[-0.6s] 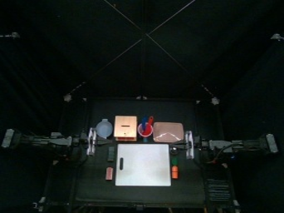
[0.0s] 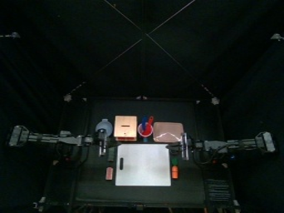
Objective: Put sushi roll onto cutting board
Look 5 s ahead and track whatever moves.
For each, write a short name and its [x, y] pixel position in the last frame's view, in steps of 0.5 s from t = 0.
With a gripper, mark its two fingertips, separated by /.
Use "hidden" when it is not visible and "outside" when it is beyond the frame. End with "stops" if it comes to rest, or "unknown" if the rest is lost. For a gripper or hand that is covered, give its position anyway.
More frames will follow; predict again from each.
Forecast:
dark green sushi roll: [111, 154] [111, 154] [111, 154] [111, 154] [111, 154] [111, 154] hidden hidden [135, 159] [139, 162] [144, 165]
robot's left gripper: [119, 145]/[119, 145] [123, 149]/[123, 149] [114, 152]/[114, 152] [105, 144]/[110, 146] [107, 150]/[115, 153] [108, 153]/[117, 156] [107, 153]/[115, 156] [111, 150]/[118, 152] [130, 156]/[137, 159] [139, 163]/[146, 165] [140, 163]/[149, 164]

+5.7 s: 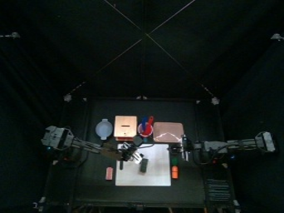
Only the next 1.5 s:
robot's left gripper: [138, 151]/[144, 158] [131, 151]/[133, 162] [121, 147]/[121, 158] [121, 146]/[120, 157]

